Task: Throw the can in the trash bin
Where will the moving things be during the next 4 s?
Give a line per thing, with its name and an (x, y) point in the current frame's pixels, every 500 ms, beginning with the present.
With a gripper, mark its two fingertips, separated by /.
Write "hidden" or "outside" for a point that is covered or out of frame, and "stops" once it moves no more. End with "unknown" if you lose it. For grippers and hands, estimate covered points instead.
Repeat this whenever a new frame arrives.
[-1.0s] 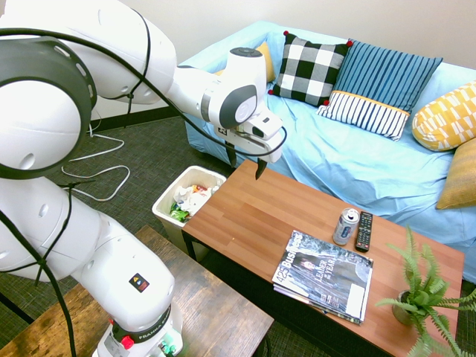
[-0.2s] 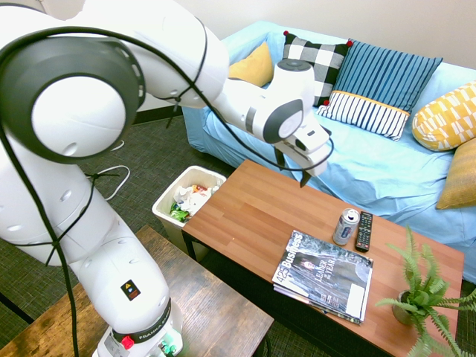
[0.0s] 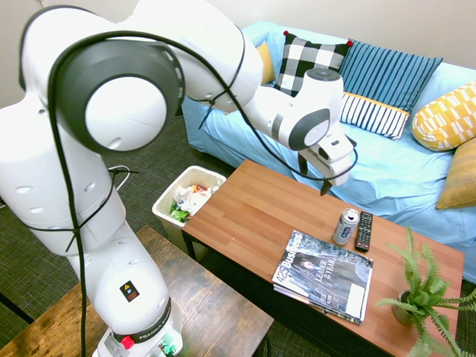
silver and blue drink can: (346, 226) (346, 226) (346, 226) (346, 226) (345, 221) (345, 210) (277, 132) (207, 140) (192, 159)
gripper: (326, 194)/(309, 176) (350, 213)/(337, 194) (353, 224)/(342, 205) (352, 233)/(342, 214) (351, 237)/(341, 219) (349, 225)/(343, 215) (294, 130)/(286, 124) (211, 133)/(203, 130) (196, 156)/(189, 155)

